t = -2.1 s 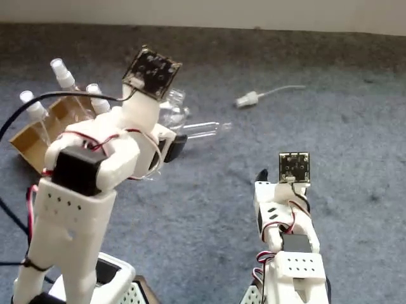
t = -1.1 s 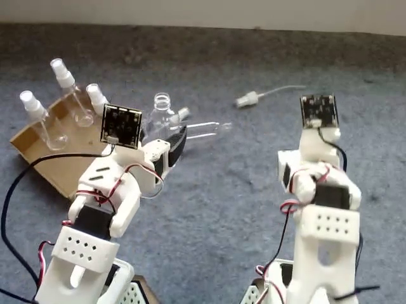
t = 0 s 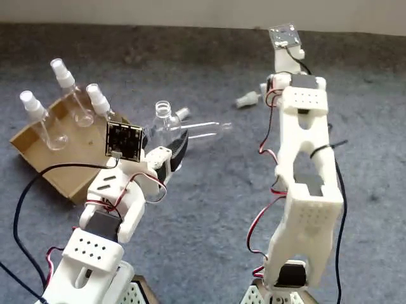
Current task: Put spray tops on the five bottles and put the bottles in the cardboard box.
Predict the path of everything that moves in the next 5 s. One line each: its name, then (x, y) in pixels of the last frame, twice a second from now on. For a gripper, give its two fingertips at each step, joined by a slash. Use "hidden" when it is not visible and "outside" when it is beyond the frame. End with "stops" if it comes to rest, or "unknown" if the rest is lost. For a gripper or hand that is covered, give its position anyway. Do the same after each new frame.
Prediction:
white spray top with tube: (259, 96) (259, 96) (259, 96) (260, 98) (261, 101) (266, 122) (266, 134) (266, 134) (266, 134) (268, 134) (273, 135)
left gripper: (145, 127)/(188, 129) (146, 135)/(187, 137) stops
right gripper: (274, 101)/(284, 101) (252, 99)/(274, 96) (249, 99)/(273, 95) (251, 102)/(275, 98) (252, 107)/(275, 102) (261, 124)/(282, 119) (271, 132)/(293, 123) (271, 127)/(293, 117) (270, 122)/(292, 110) (265, 126)/(286, 109) (260, 146)/(279, 122)

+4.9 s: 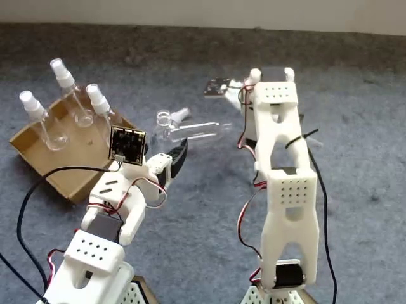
clear plastic bottle: (164, 135) (164, 135) (164, 135) (164, 135) (164, 135) (164, 135) (164, 136) (164, 137) (168, 140) (162, 140) (178, 147)
white spray top with tube: (273, 135) (273, 135) (264, 152) (263, 153) (262, 153) hidden hidden hidden (266, 137) hidden (265, 103)
left gripper: (147, 137)/(187, 137) (147, 137)/(187, 137) (147, 137)/(187, 137) (147, 137)/(187, 137) (147, 137)/(187, 138) (147, 137)/(187, 138) (147, 138)/(187, 139) (147, 139)/(187, 141) (150, 142)/(191, 144) (143, 137)/(187, 140) (160, 144)/(204, 151)
right gripper: (260, 146)/(280, 122) (260, 146)/(276, 126) (257, 157)/(266, 140) (256, 156)/(267, 139) (255, 158)/(266, 141) (252, 162)/(262, 146) (250, 165)/(260, 151) (252, 162)/(261, 149) (253, 132)/(266, 122) (263, 110)/(280, 103) (253, 106)/(276, 101)

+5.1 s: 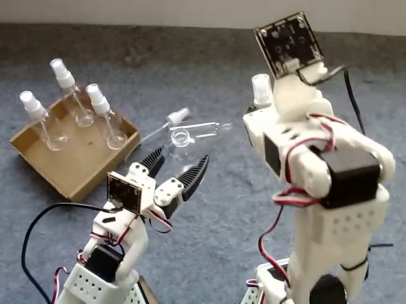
clear plastic bottle: (183, 149) (213, 176) (232, 195) (233, 200) stops
white spray top with tube: (265, 103) (280, 98) (291, 107) (290, 128) (282, 136) (273, 144) (270, 148) (277, 150) (282, 152) (282, 153) (278, 155)
left gripper: (164, 146)/(209, 154) (196, 165)/(237, 184) (221, 179)/(255, 206) (228, 183)/(255, 212) stops
right gripper: (251, 106)/(275, 102) (263, 94)/(293, 91) (271, 100)/(307, 99) (269, 122)/(307, 122) (262, 129)/(299, 129) (256, 137)/(290, 135) (253, 141)/(287, 137) (259, 143)/(295, 140) (263, 145)/(301, 143) (265, 146)/(303, 146) (261, 148)/(297, 146)

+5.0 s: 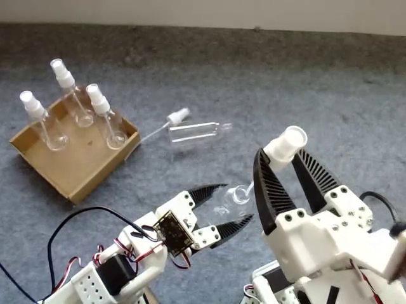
clear plastic bottle: (232, 201) (232, 201) (221, 196) (215, 193) (215, 193) (215, 193) (209, 181) (192, 166) (170, 151) (168, 142) (173, 126)
white spray top with tube: (278, 155) (251, 154) (241, 171) (231, 181) (226, 180) (225, 181) (215, 169) (195, 152) (169, 135) (167, 124) (173, 105)
left gripper: (228, 184)/(254, 214) (228, 184)/(254, 214) (221, 178)/(248, 206) (216, 173)/(244, 200) (215, 172)/(244, 198) (215, 172)/(244, 198) (203, 161)/(234, 185) (180, 147)/(215, 166) (154, 133)/(193, 147) (150, 124)/(193, 137) (152, 111)/(198, 123)
right gripper: (261, 148)/(297, 146) (235, 152)/(266, 146) (226, 167)/(257, 159) (219, 179)/(249, 168) (217, 184)/(246, 166) (223, 182)/(258, 156) (234, 171)/(250, 160) (235, 165)/(239, 164) (221, 166)/(225, 164) (205, 164)/(209, 162) (180, 163)/(183, 160)

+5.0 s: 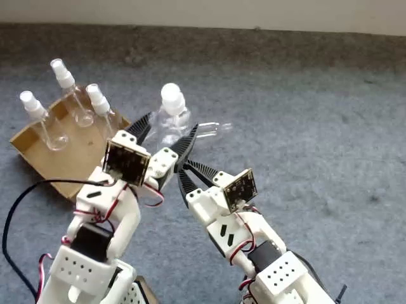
clear plastic bottle: (173, 126) (188, 126) (201, 126) (188, 126) (152, 124) (116, 121) (102, 136) (80, 137) (72, 134) (70, 132) (71, 130)
white spray top with tube: (173, 105) (189, 108) (201, 113) (179, 120) (144, 113) (109, 105) (92, 126) (71, 126) (62, 120) (59, 118) (61, 117)
left gripper: (152, 111)/(198, 123) (172, 110)/(214, 124) (190, 108)/(227, 125) (177, 108)/(214, 123) (138, 111)/(176, 119) (98, 113)/(139, 114) (80, 132)/(122, 131) (60, 135)/(102, 130) (53, 136)/(92, 130) (50, 134)/(88, 129) (52, 131)/(89, 126)
right gripper: (180, 163)/(183, 160) (182, 157)/(186, 153) (187, 150)/(191, 147) (199, 145)/(202, 143) (200, 147)/(204, 145) (202, 150)/(205, 148) (202, 150)/(206, 148) stops

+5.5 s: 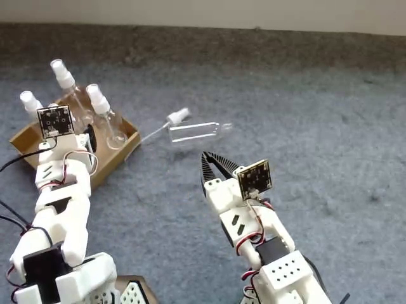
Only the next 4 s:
clear plastic bottle: (73, 128) (72, 128) (70, 131) (73, 135) (74, 138) stops
left gripper: (53, 129)/(90, 124) (53, 129)/(90, 124) (52, 131)/(89, 126) (54, 136)/(94, 130) (55, 143)/(102, 136) (56, 154)/(105, 146) (54, 164)/(107, 156) (63, 175)/(121, 173) (94, 172)/(151, 181)
right gripper: (203, 153)/(206, 151) (203, 153)/(206, 151) (203, 153)/(206, 151) (203, 153)/(206, 151) (203, 153)/(206, 151) (203, 153)/(206, 151) (203, 153)/(206, 151) (210, 150)/(213, 149) (232, 143)/(235, 142)

